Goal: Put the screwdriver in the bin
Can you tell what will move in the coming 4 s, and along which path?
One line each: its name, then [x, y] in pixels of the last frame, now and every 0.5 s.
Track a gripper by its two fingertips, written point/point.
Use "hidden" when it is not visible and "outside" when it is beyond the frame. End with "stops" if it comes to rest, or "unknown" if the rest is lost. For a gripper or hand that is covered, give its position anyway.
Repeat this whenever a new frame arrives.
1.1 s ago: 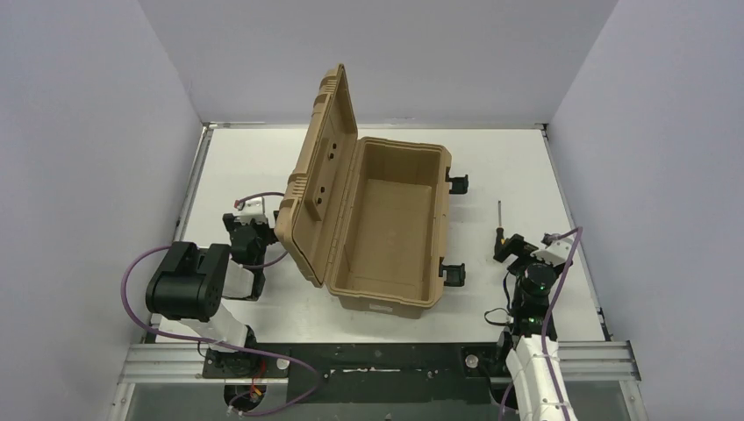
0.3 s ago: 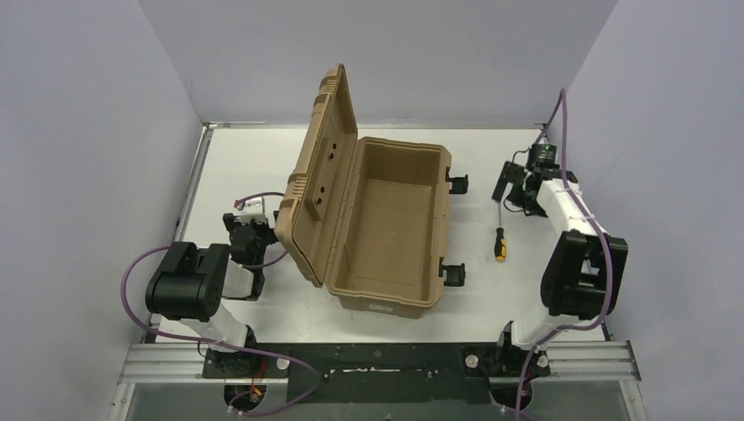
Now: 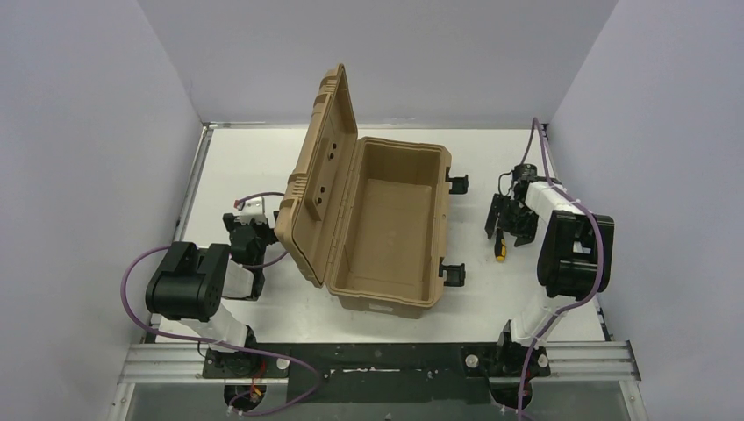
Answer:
screwdriver with black and yellow handle: [500, 233] [483, 222] [408, 180] [387, 222] [387, 233] stops
right gripper: [488, 236]/[520, 244] [477, 236]/[487, 238] [404, 200]/[413, 199] [386, 242]/[395, 240] [381, 248]/[399, 245] [365, 225]/[408, 221] [405, 219]/[454, 220] [455, 224]/[511, 232] [486, 228]/[545, 238]

